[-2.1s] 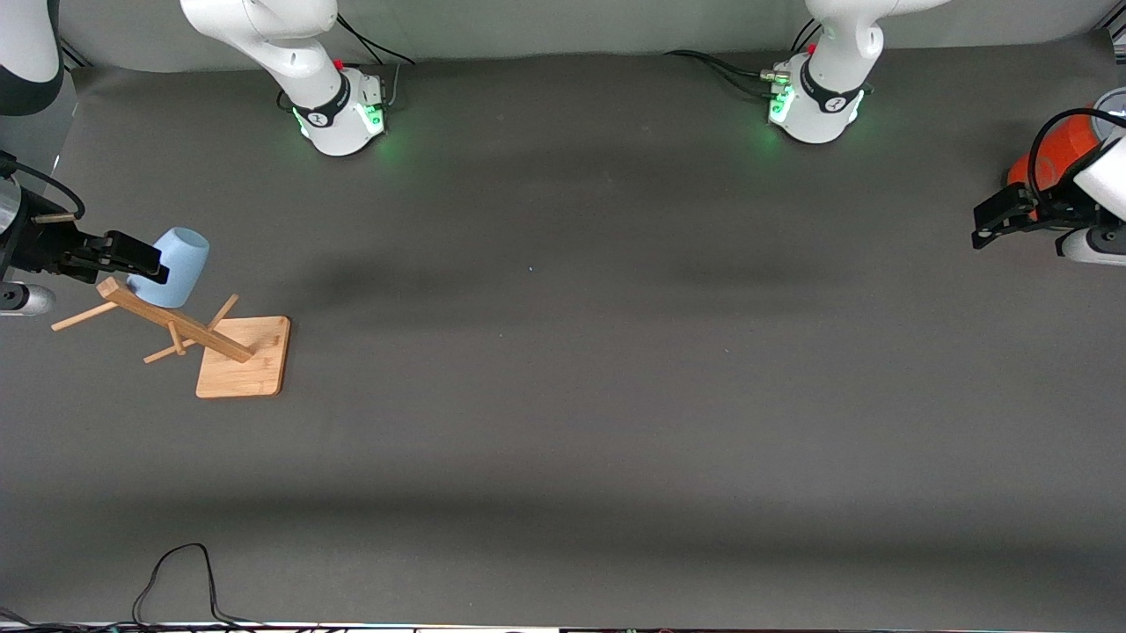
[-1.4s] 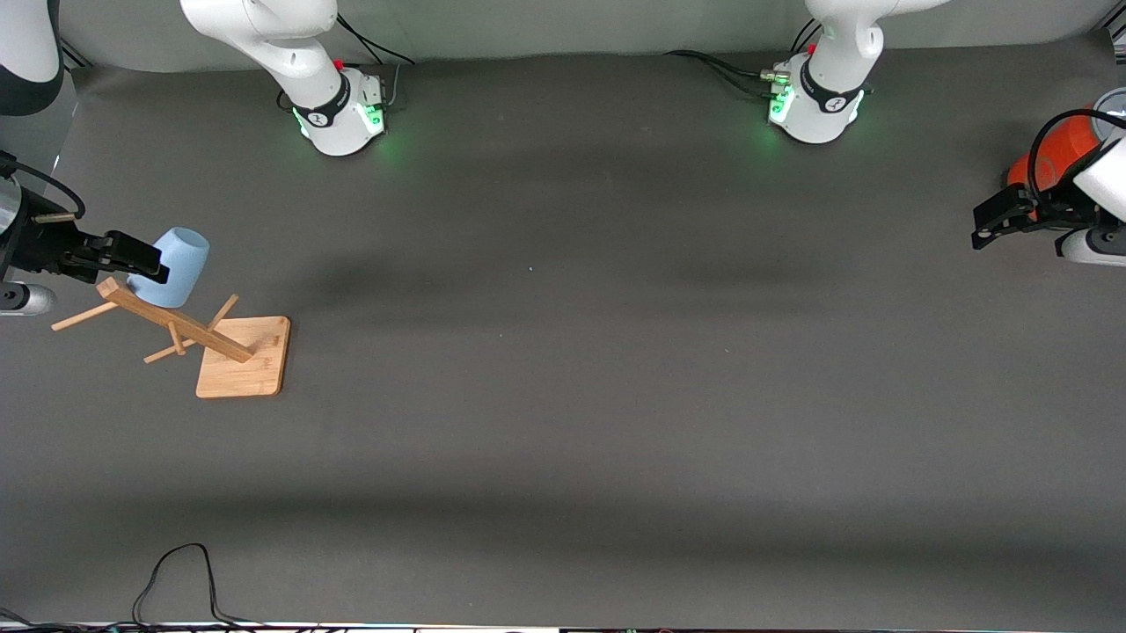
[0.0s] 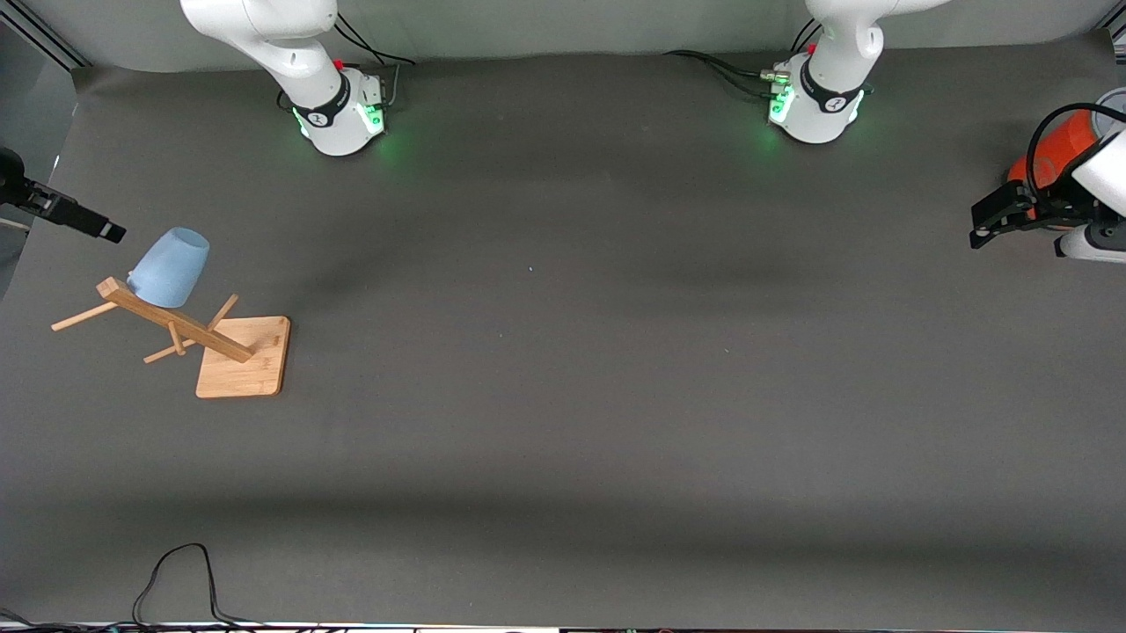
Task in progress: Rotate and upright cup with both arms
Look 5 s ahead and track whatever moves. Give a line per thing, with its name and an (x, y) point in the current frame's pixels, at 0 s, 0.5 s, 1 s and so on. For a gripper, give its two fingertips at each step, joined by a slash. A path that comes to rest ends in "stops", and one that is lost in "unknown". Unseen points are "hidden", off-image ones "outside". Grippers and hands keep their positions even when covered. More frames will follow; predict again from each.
light blue cup: (171, 265) (171, 265) (171, 265) (171, 265) (172, 267) (170, 256) (190, 211) (288, 174) (411, 191) (539, 234) (581, 255)
robot's right gripper: (72, 213)/(119, 236) (88, 215)/(120, 254) (131, 242)/(160, 279) (158, 254)/(185, 290) (162, 260)/(184, 290) (160, 252)/(183, 282) (175, 205)/(199, 236) (272, 162)/(291, 199) (424, 167)/(434, 208) (541, 218)/(544, 259) (589, 243)/(588, 279)

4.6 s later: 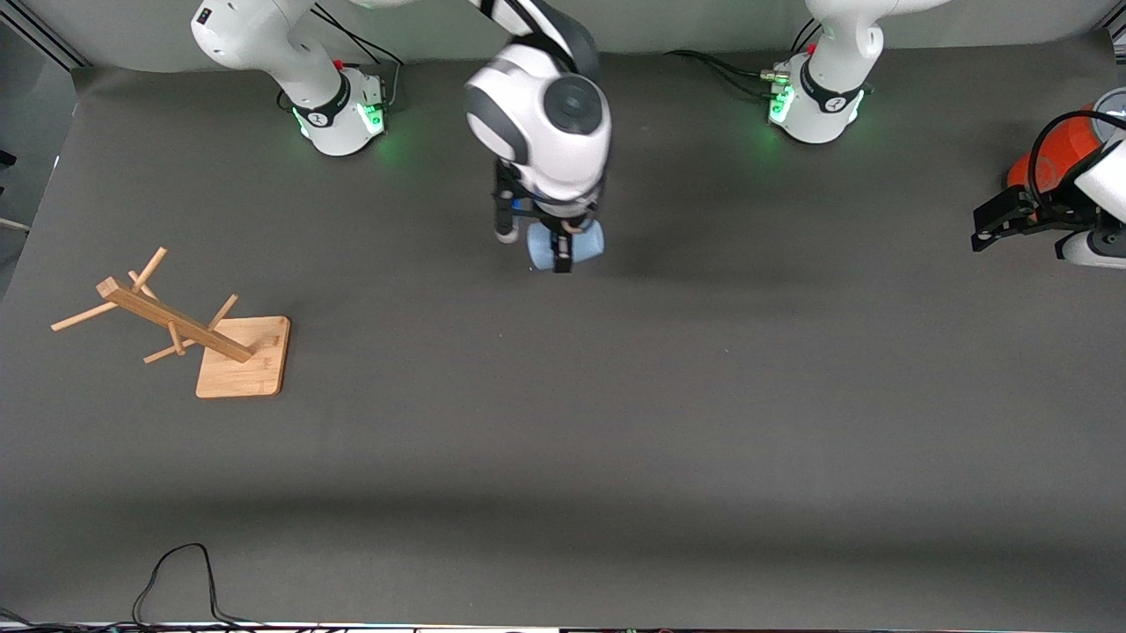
light blue cup: (565, 243) (585, 258) (603, 271) stops
robot's left gripper: (978, 245)/(1057, 253) (978, 245)/(1056, 252) (977, 245)/(1056, 252) (976, 243)/(1054, 250) (980, 247)/(1057, 253) (980, 249)/(1056, 251) (901, 256)/(970, 258) (757, 268)/(823, 262) (646, 261)/(703, 249) (583, 253)/(630, 243) (576, 261)/(615, 253)
robot's right gripper: (555, 225)/(557, 265) (591, 246)/(591, 282) (593, 258)/(592, 292) (594, 255)/(592, 294) (594, 255)/(592, 295) (593, 233)/(590, 277) (519, 190)/(527, 244) (365, 200)/(393, 258) (174, 220)/(218, 269) (107, 245)/(162, 272) (79, 279)/(146, 279)

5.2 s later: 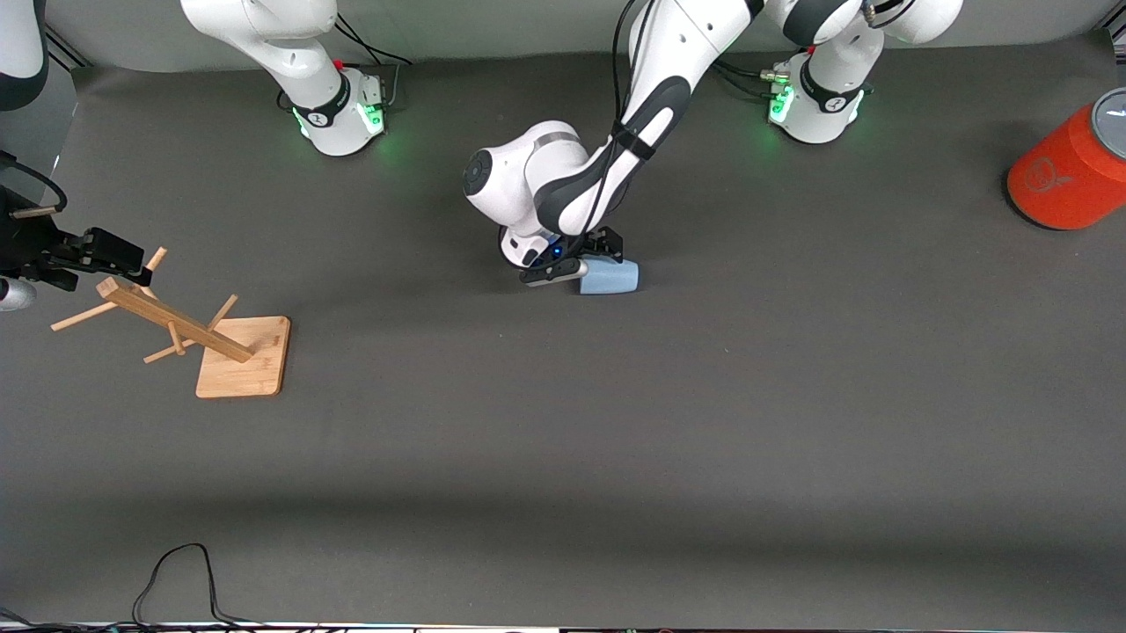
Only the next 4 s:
robot's left gripper: (583, 266)/(619, 258) (604, 267)/(615, 264) (632, 274)/(634, 274) (655, 276)/(657, 276) (610, 253)/(612, 253) (603, 258)/(606, 258) (595, 259)/(623, 253) (636, 260)/(687, 248) (808, 267)/(872, 259)

